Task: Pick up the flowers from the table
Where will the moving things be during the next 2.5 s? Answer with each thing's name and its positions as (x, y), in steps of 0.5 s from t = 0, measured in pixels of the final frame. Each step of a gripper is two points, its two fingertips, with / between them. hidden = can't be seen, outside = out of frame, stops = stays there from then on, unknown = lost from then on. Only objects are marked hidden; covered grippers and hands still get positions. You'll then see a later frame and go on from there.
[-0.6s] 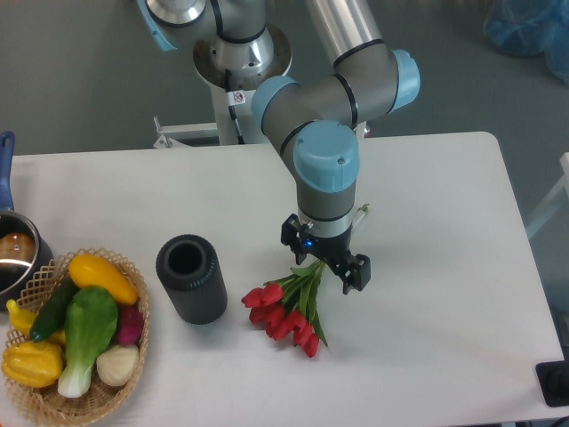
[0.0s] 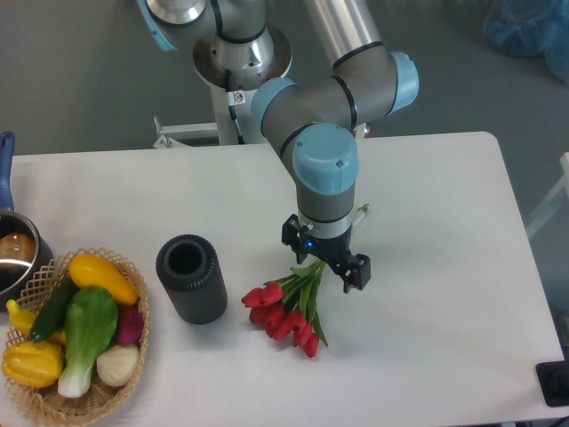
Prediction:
bunch of red tulips: (301, 290) (301, 290) (301, 290) (301, 290) (305, 291) (314, 291)
gripper: (346, 287)/(304, 260) (336, 277)/(296, 254) (318, 284)/(278, 263) (310, 292)/(281, 277) (303, 283)/(302, 283) (314, 279)/(314, 279)

